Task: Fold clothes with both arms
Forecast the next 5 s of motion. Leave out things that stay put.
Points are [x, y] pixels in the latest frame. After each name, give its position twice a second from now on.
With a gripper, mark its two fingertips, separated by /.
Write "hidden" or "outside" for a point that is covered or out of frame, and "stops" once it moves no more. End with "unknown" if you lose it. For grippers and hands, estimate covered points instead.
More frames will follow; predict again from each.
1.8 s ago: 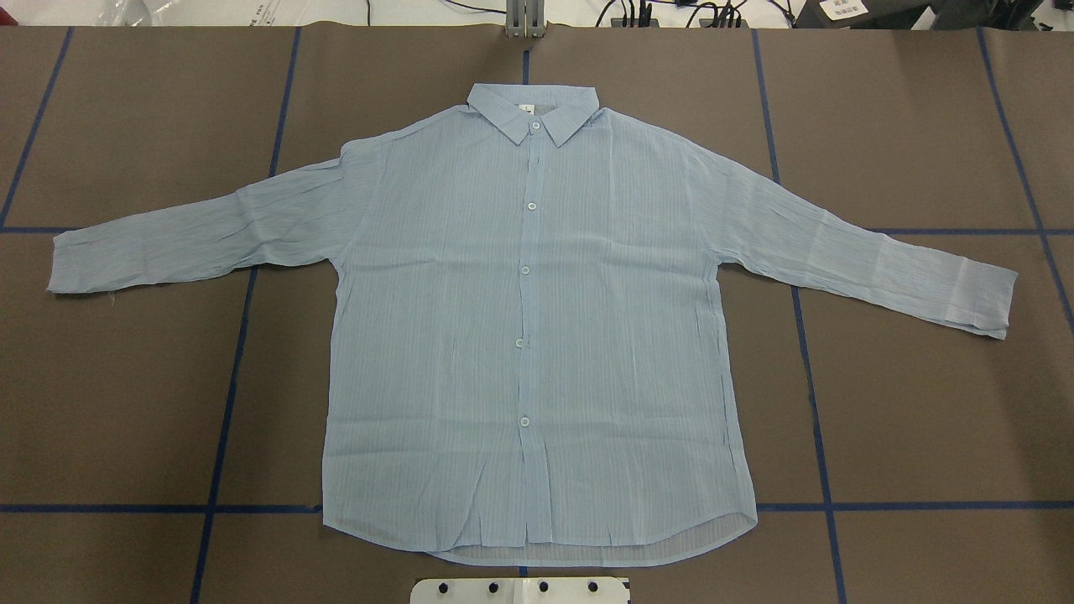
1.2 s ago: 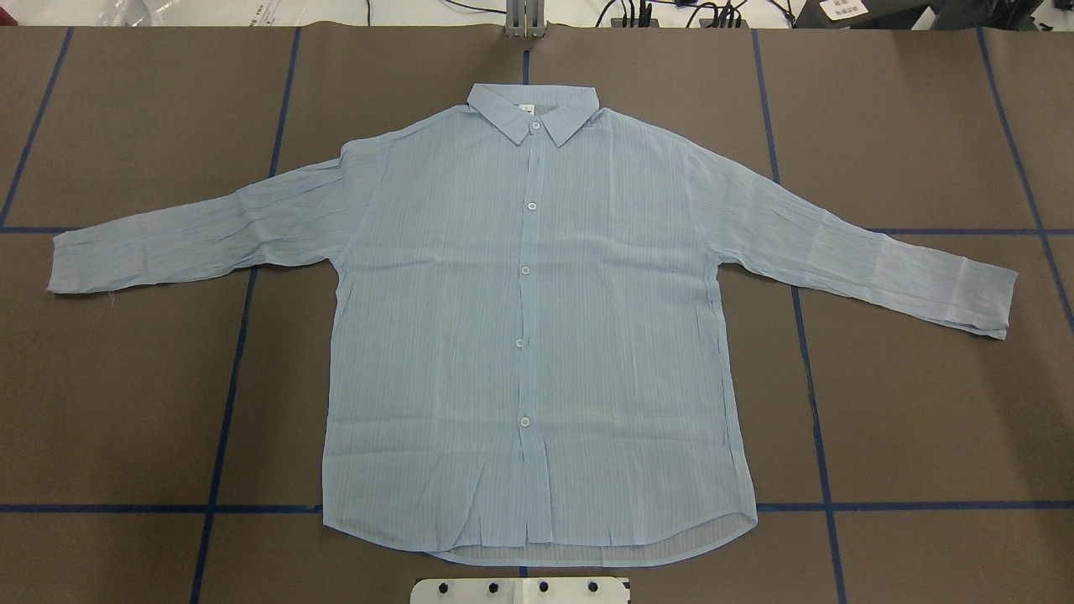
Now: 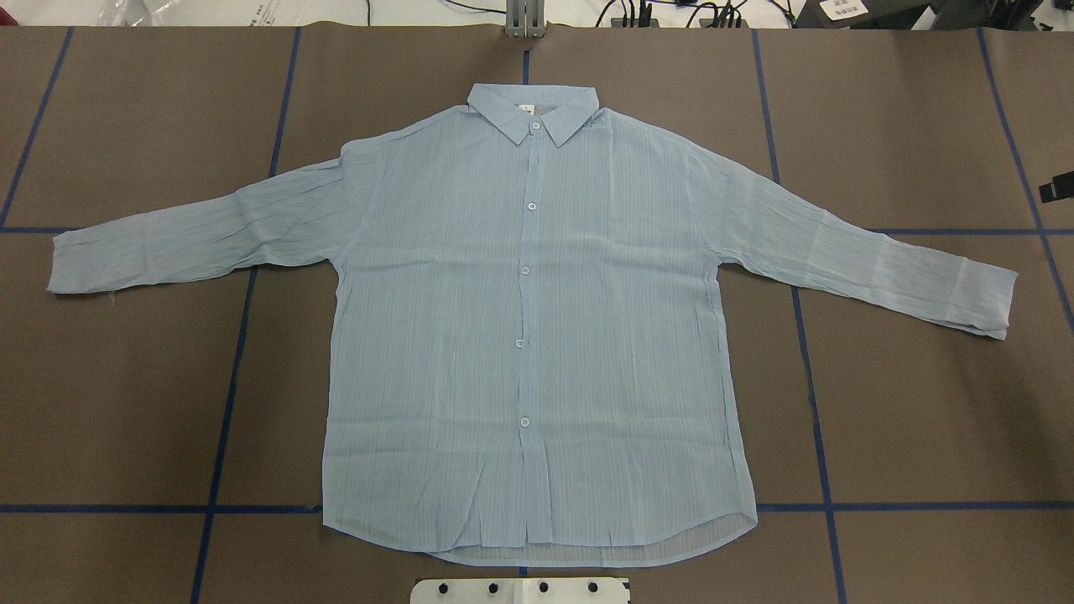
light blue shirt: [535, 320] [535, 320] [535, 320] [535, 320] [535, 320] [535, 320] [534, 320] [528, 319] [515, 320] [507, 323] [503, 325]
robot's right gripper: [1045, 196]/outside [1008, 232]/[1058, 225] [996, 271]/[1032, 263] [996, 283]/[1027, 275] [994, 284]/[1022, 277] [1006, 281]/[1006, 281] [979, 244]/[979, 244] [922, 173]/[922, 173] [744, 136]/[744, 136] [580, 113]/[580, 113] [484, 133]/[484, 133]

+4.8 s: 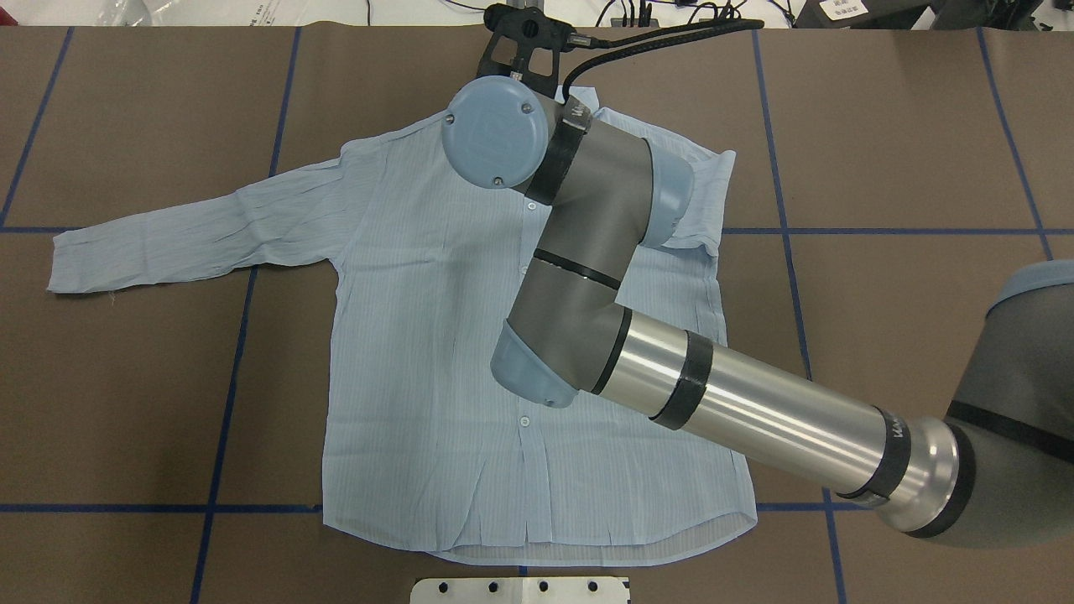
robot's left gripper: outside outside outside outside outside outside outside/[20, 247] [15, 264]/[50, 269] [29, 282]/[60, 285] [33, 285]/[64, 287] [37, 285]/[68, 288]
robot's right gripper: [514, 115]/[514, 115] [460, 160]/[461, 160] [398, 148]/[443, 157] [405, 123]/[473, 137] [548, 102]/[614, 105] [794, 112]/[857, 101] [911, 149]/[971, 131] [922, 156]/[983, 138] stops

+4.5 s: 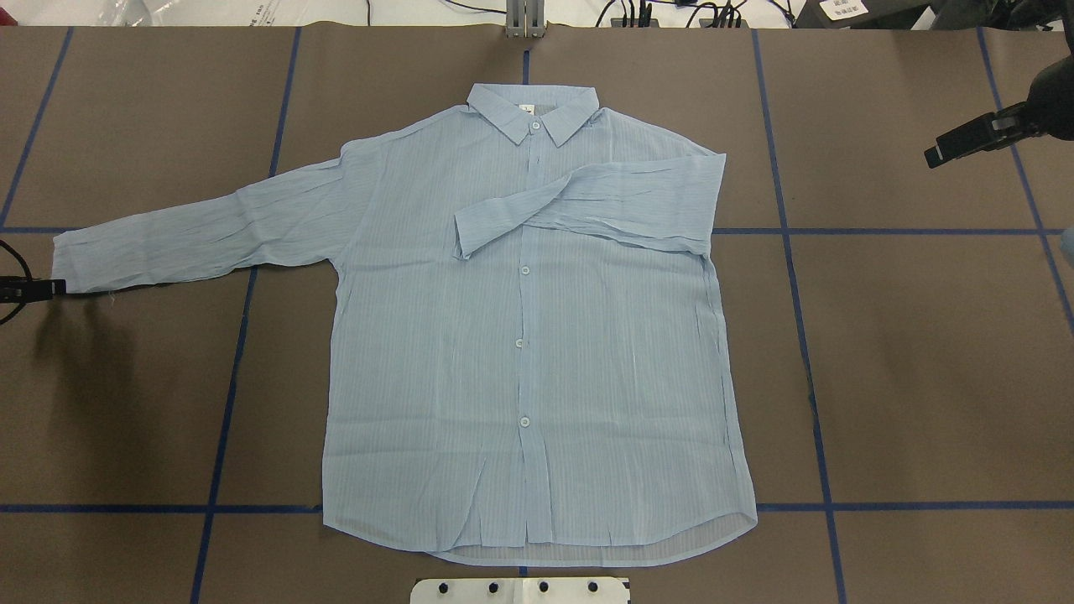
light blue shirt: [500, 327] [500, 327] [500, 327] [500, 327] [501, 327] [507, 327] [513, 327] [524, 330] [530, 332] stops
robot's left gripper: [33, 285]/[64, 287] [37, 285]/[68, 288] [42, 287]/[72, 290] [48, 293]/[76, 296] [59, 295]/[70, 297] [77, 282]/[77, 282] [150, 201]/[150, 201] [311, 147]/[311, 147] [468, 125]/[468, 125] [560, 146]/[560, 146] [613, 221]/[614, 221]

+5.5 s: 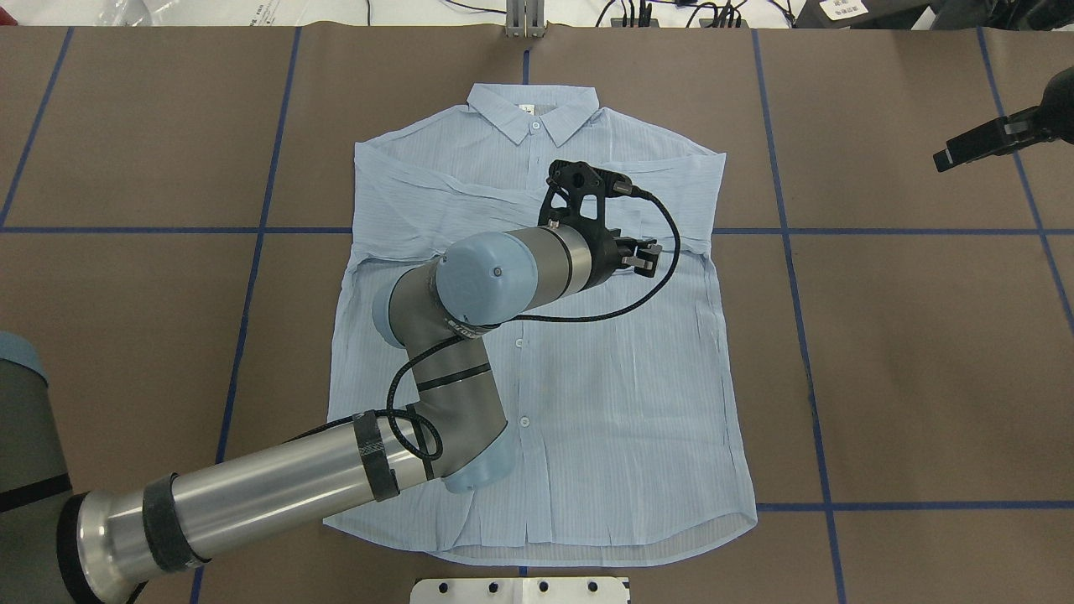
robot's left gripper: [625, 236]/[650, 244] [574, 229]/[631, 247] [469, 243]/[525, 266] [356, 320]/[413, 339] [311, 450]/[372, 458] [300, 513]/[357, 515] [326, 523]/[341, 524] [326, 524]/[338, 524] [326, 525]/[332, 525] [332, 524]/[332, 524] [339, 520]/[339, 520]
robot's right gripper: [937, 163]/[999, 147] [916, 161]/[980, 150] [817, 224]/[883, 222] [765, 353]/[834, 352] [763, 424]/[832, 425] [775, 437]/[842, 438] [773, 442]/[840, 442] [772, 444]/[839, 443] [772, 445]/[839, 444] [768, 449]/[835, 448] [755, 466]/[821, 467]

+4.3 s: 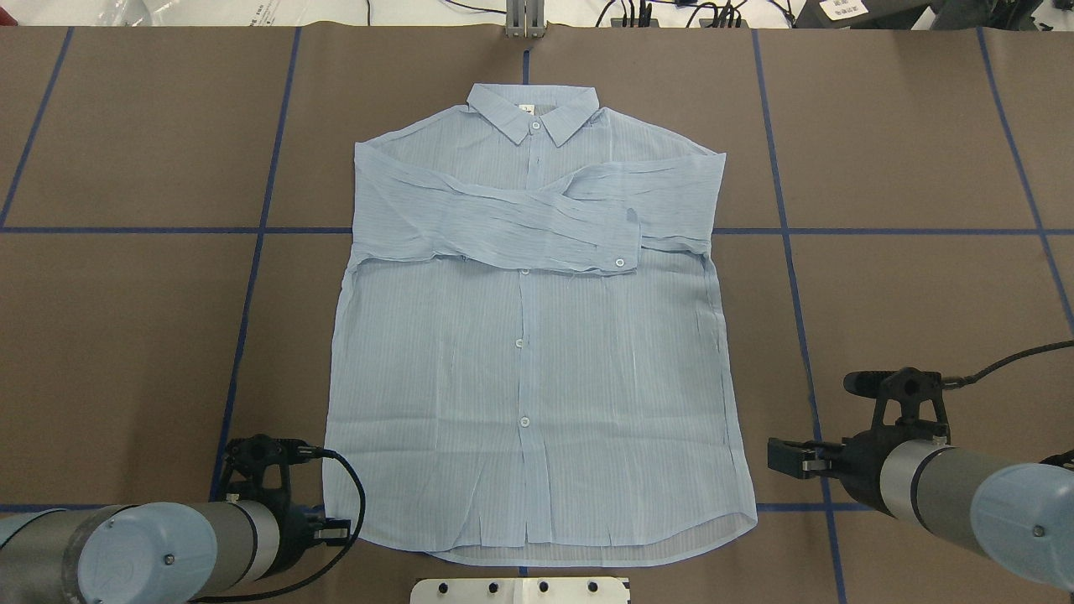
light blue shirt: [537, 336] [537, 336] [537, 336] [537, 336] [537, 336] [537, 336] [537, 336] [537, 336] [537, 336] [536, 346] [534, 366]
robot's left gripper: [331, 525]/[331, 525] [336, 524]/[336, 524] [341, 511]/[341, 511] [344, 502]/[345, 502] [346, 500]/[346, 500] [346, 499]/[346, 499] [345, 499]/[345, 499] [345, 499]/[345, 499] [347, 501]/[347, 501] [326, 576]/[326, 576] outside
robot's right gripper: [771, 446]/[838, 445] [763, 457]/[830, 455] [752, 473]/[813, 476] [741, 493]/[781, 496] [738, 501]/[768, 502] [737, 507]/[766, 507] [731, 513]/[756, 513] [743, 510]/[743, 510] [741, 502]/[742, 502] [765, 546]/[766, 546] [786, 575]/[786, 575]

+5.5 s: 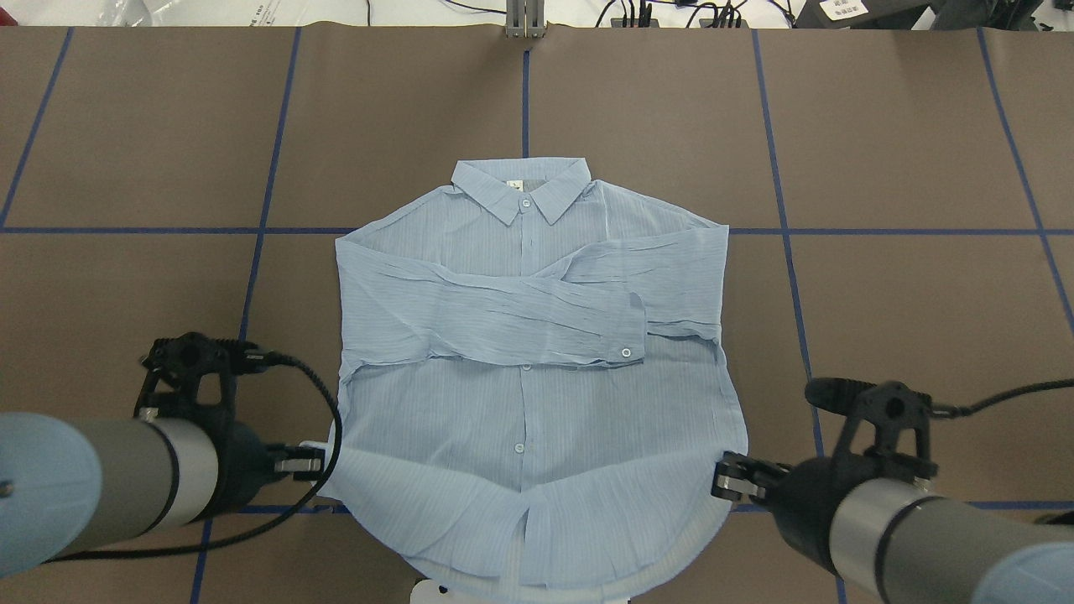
light blue shirt: [532, 386] [530, 341] [529, 313] [529, 302] [530, 296] stops
robot's left gripper: [305, 460]/[305, 460] [358, 329]/[358, 329] [343, 234]/[344, 234] [341, 208]/[341, 208] [336, 196]/[336, 196] [336, 194]/[337, 194] [337, 196]/[337, 196] [335, 199]/[336, 200] [332, 217]/[373, 228] [321, 298]/[378, 310] [326, 369]/[381, 377]
robot's right gripper: [727, 464]/[727, 464] [644, 349]/[644, 349] [661, 264]/[661, 264] [674, 241]/[675, 241] [701, 230]/[702, 230] [718, 222]/[718, 222] [718, 217]/[718, 217] [719, 213]/[719, 213] [697, 212]/[738, 215] [690, 211]/[750, 216] [689, 211]/[750, 217]

